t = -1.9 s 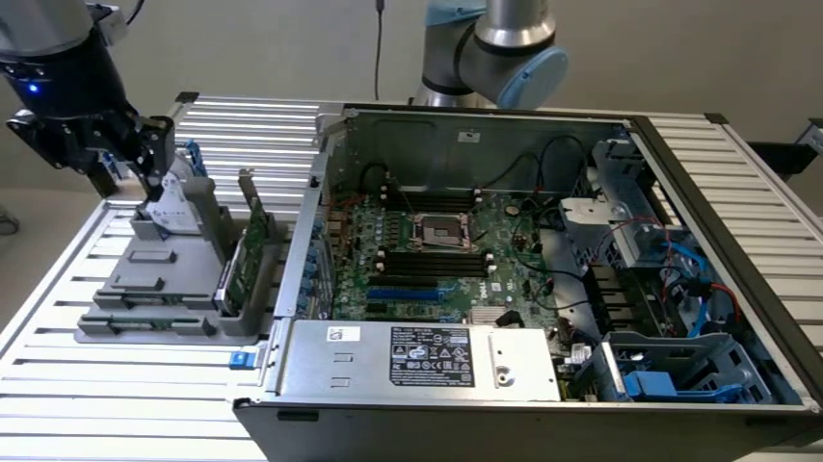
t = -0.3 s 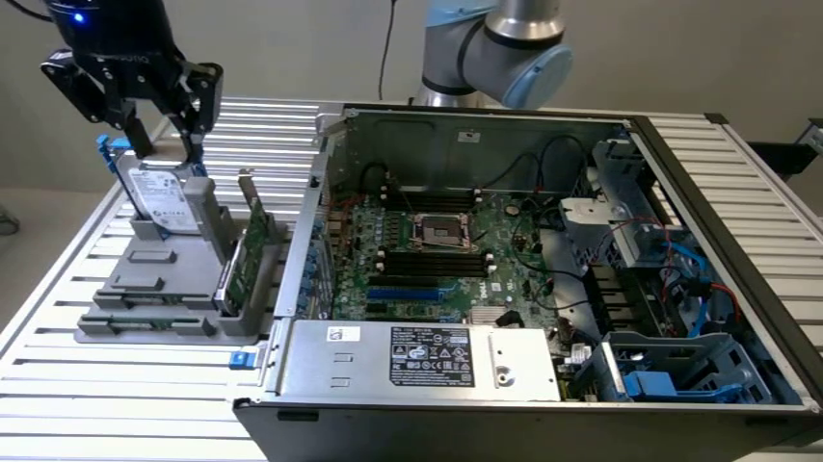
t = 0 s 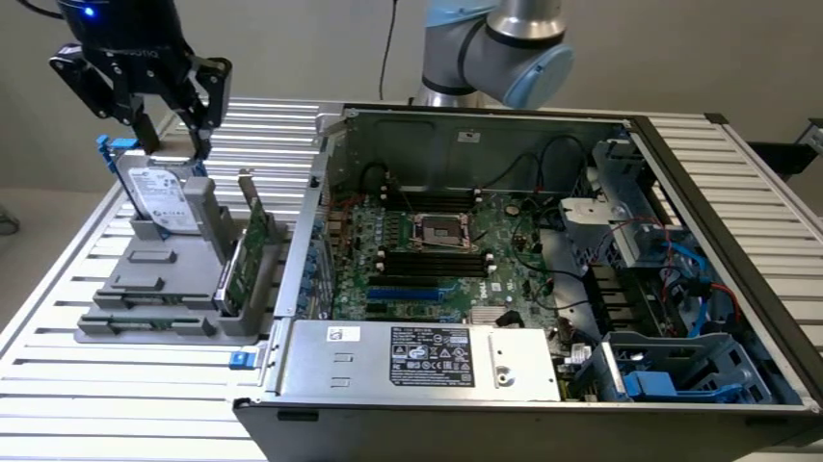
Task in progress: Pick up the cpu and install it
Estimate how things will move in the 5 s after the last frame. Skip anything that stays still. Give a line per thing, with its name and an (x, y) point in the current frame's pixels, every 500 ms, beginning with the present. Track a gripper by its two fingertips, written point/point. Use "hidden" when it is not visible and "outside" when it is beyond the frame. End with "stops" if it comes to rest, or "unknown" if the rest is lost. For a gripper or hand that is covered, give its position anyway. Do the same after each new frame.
square silver CPU: (176, 150) (186, 145) (203, 139) (225, 132) (249, 131) (272, 131) (296, 131) (319, 130) (341, 130) (364, 130) (387, 131)
gripper: (203, 152)/(157, 148) (212, 146)/(166, 143) (229, 138)/(183, 134) (253, 135)/(207, 131) (276, 134)/(230, 130) (298, 133)/(254, 129) (321, 134)/(276, 130) (343, 135)/(299, 132) (365, 135)/(322, 131) (387, 134)/(344, 131) (409, 135)/(366, 131)

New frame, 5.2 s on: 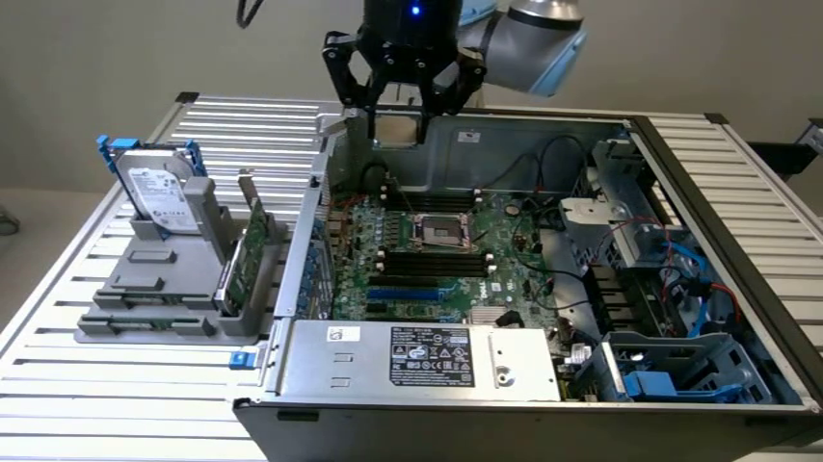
square silver CPU: (396, 131) (414, 134) (426, 135) (431, 134) (436, 132) (444, 134) (449, 135) stops
gripper: (418, 136)/(375, 132) (438, 140)/(396, 136) (447, 139)/(406, 136) (451, 137)/(412, 134) (454, 136)/(416, 133) (464, 139)/(427, 135) (466, 139)/(429, 136) stops

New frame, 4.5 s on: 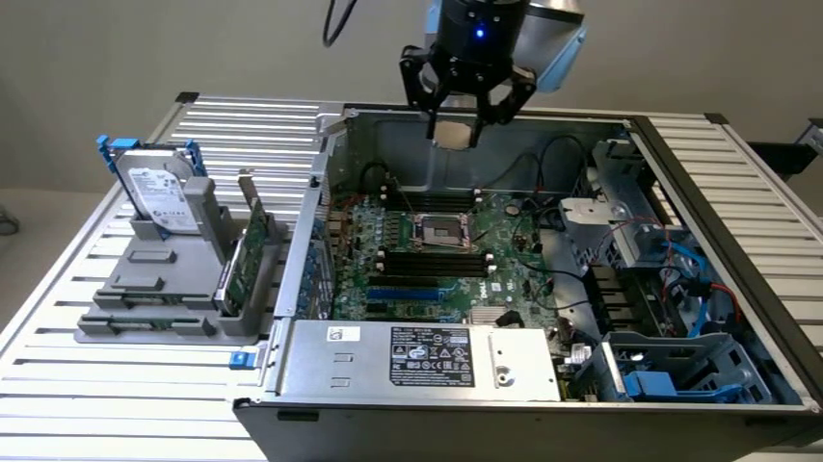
square silver CPU: (451, 135) (453, 135) (454, 135) (456, 136) (457, 136) (459, 137) (461, 139) (462, 141) (464, 143) stops
gripper: (470, 140)/(433, 133) (471, 140)/(434, 132) (472, 141)/(436, 131) (474, 143)/(439, 131) (475, 144)/(441, 131) (477, 146)/(444, 131) (478, 148)/(447, 131) (479, 150)/(450, 132) (480, 152)/(453, 133) (481, 155)/(456, 135) (481, 158)/(460, 137)

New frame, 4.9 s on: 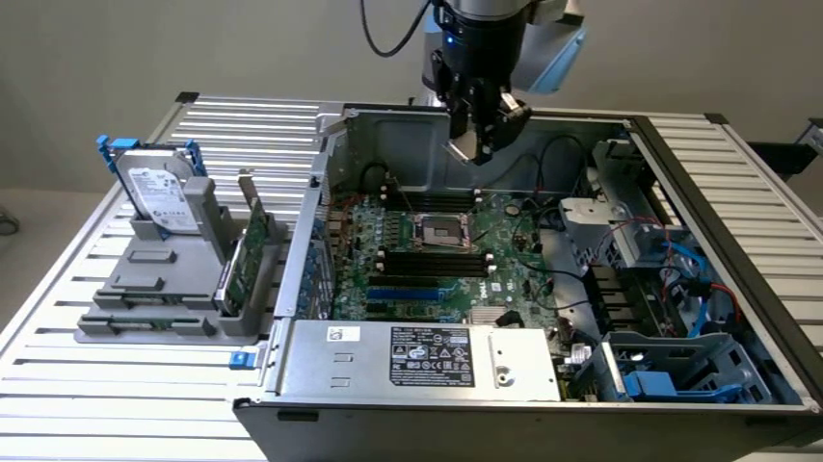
square silver CPU: (465, 148) (466, 150) (467, 151) (465, 154) (463, 155) (462, 158) (460, 159) (458, 161) (456, 162) (455, 166) (455, 171)
gripper: (481, 158)/(459, 136) (482, 161)/(462, 138) (481, 164)/(464, 140) (478, 166)/(464, 142) (474, 168)/(462, 143) (469, 169)/(459, 144) (464, 170)/(457, 145) (461, 172)/(457, 147) (457, 175)/(455, 149) (454, 177)/(452, 151) (453, 182)/(451, 157)

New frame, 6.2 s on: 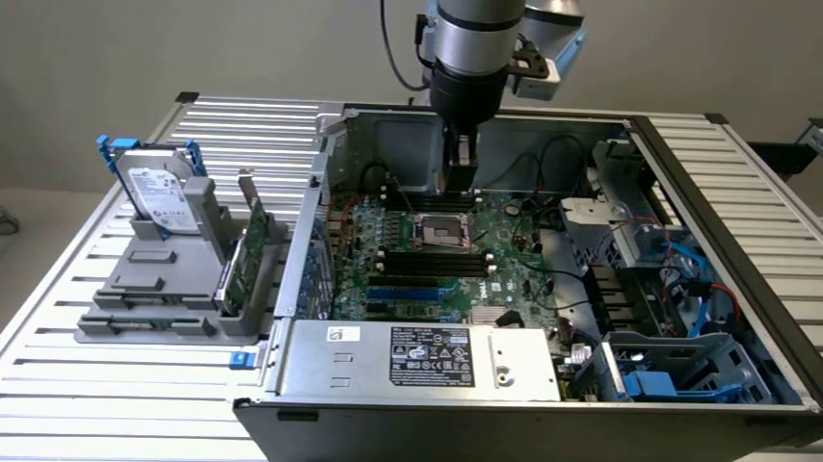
square silver CPU: (454, 182) (452, 188) (451, 193) (450, 199) (449, 205) (447, 210) (447, 214) (447, 218) (446, 222) stops
gripper: (452, 196)/(450, 170) (451, 201)/(449, 176) (450, 206)/(448, 180) (449, 211)/(447, 186) (448, 216)/(447, 191) (448, 221)/(446, 196) (447, 226)/(445, 201) (446, 229)/(445, 205) (446, 234)/(444, 210) stops

